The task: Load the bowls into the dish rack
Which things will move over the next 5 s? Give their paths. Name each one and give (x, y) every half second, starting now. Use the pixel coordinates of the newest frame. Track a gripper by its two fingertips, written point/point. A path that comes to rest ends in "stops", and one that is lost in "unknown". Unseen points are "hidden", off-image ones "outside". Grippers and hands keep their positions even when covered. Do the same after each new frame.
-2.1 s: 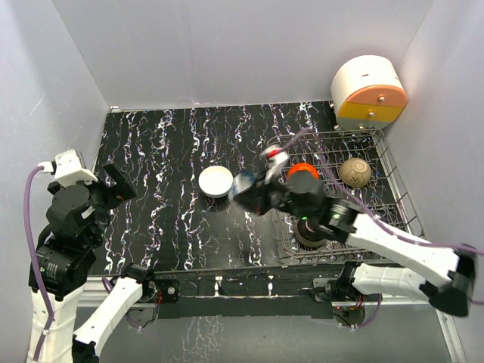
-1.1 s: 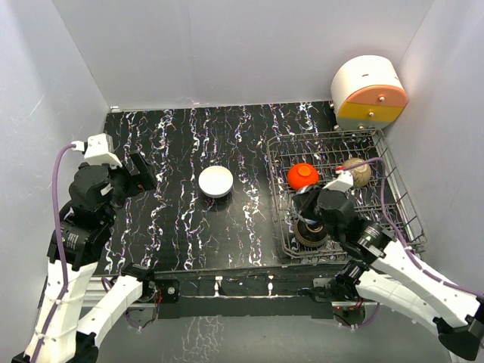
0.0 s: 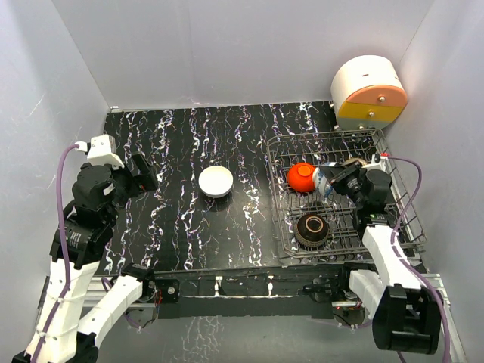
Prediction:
blue-patterned white bowl: (325, 178) (327, 163) (325, 153) (325, 152) (321, 154) (323, 154) (324, 156) stops
robot's left gripper: (123, 172)/(153, 165) (120, 171)/(151, 165) (117, 169)/(148, 162) (116, 170)/(147, 163) (114, 171)/(146, 164) (111, 171)/(143, 164) (110, 172)/(143, 165) (109, 174)/(141, 166) (108, 175)/(140, 168) (110, 176)/(141, 168) (112, 177)/(144, 169)
robot's right gripper: (321, 167)/(322, 168) (328, 152)/(328, 152) (329, 139)/(329, 140) (327, 144)/(327, 144) (324, 143)/(324, 144) (326, 147)/(326, 148) (331, 153)/(331, 157) (334, 154)/(336, 161) (331, 159)/(337, 173) (328, 166)/(341, 184) (330, 153)/(347, 168)

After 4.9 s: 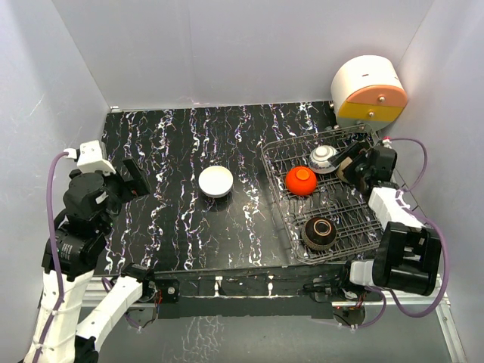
orange bowl: (301, 181) (301, 181) (301, 181) (301, 181) (301, 181) (301, 181) (300, 180) (300, 180) (297, 178) (290, 172) (285, 167)
robot's right gripper: (330, 159)/(346, 174) (314, 145)/(334, 154) (307, 144)/(328, 151) (311, 147)/(334, 154) (290, 166)/(314, 166) (295, 171)/(314, 170) (295, 173)/(310, 172) (296, 171)/(309, 170) (295, 169)/(307, 169) (288, 163)/(300, 163) (284, 156)/(295, 157)

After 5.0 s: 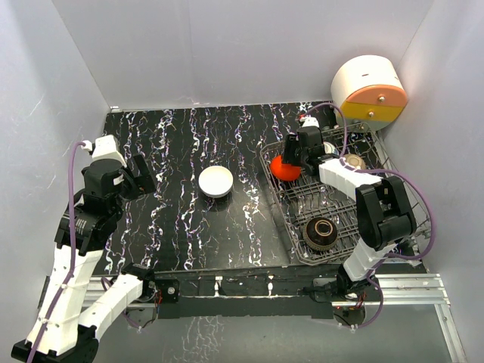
orange bowl: (285, 167) (287, 167) (291, 178) stops
robot's right gripper: (284, 156)/(295, 157) (286, 156)/(297, 157) (290, 167)/(301, 168) (289, 170)/(301, 170) (286, 172)/(302, 171) (288, 163)/(313, 163) (325, 150)/(350, 157) (343, 158)/(366, 170) (344, 162)/(365, 173) (349, 158)/(364, 166) (357, 155)/(365, 160)

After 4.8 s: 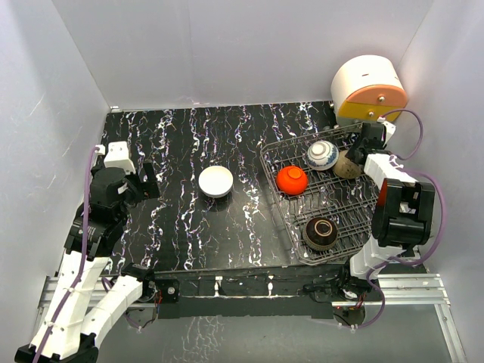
tan bowl: (348, 164) (349, 166) (350, 168) hidden hidden hidden hidden hidden hidden (358, 168) (358, 168)
robot's right gripper: (354, 156)/(362, 160) (359, 151)/(368, 156) (326, 155)/(338, 160) (333, 160)/(345, 166) (346, 156)/(358, 162) (343, 153)/(356, 159) (319, 139)/(340, 143) (320, 148)/(338, 150) (320, 149)/(330, 150) (308, 134)/(329, 137) (248, 153)/(273, 148)

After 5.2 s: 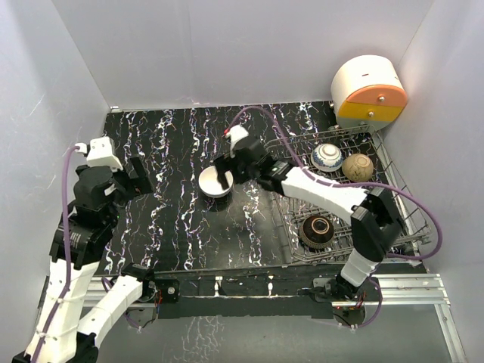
plain white bowl: (216, 181) (216, 181) hidden hidden (272, 159) (298, 172) (326, 194) (332, 200) (339, 200) (344, 200) (346, 200)
robot's left gripper: (114, 176)/(145, 169) (98, 179)/(131, 169) (97, 181)/(130, 171) (99, 183)/(132, 174) (98, 183)/(131, 174) (103, 178)/(136, 170) (122, 172)/(153, 168) (130, 170)/(159, 166) stops
robot's right gripper: (219, 179)/(241, 167) (201, 198)/(216, 183) (205, 197)/(212, 189) (211, 192)/(212, 191) (233, 168)/(234, 168) (295, 157)/(296, 157) (321, 180)/(322, 180) (327, 186)/(327, 187) (351, 181)/(351, 182) (348, 184)/(348, 185) (351, 186)/(351, 188)

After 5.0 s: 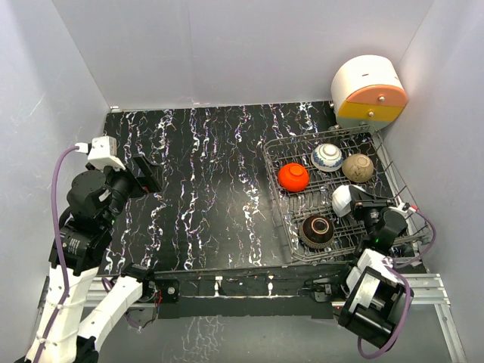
plain white bowl: (346, 200) (350, 200) (351, 204) (348, 215) (345, 222) stops
robot's left gripper: (132, 167)/(161, 164) (132, 168)/(160, 165) (132, 170)/(161, 166) (135, 172)/(162, 168) (138, 173)/(165, 168) (140, 173)/(167, 169) (145, 172)/(171, 168) (152, 173)/(177, 169) (156, 173)/(181, 170) (161, 175)/(185, 172) (164, 179)/(188, 177)
robot's right gripper: (352, 187)/(351, 188) (361, 191)/(360, 195) (366, 194)/(365, 200) (374, 200)/(375, 209) (367, 221)/(369, 232) (376, 206)/(381, 220) (363, 186)/(372, 199) (328, 169)/(340, 179) (326, 178)/(350, 191) (337, 191)/(363, 203) (339, 203)/(366, 215)

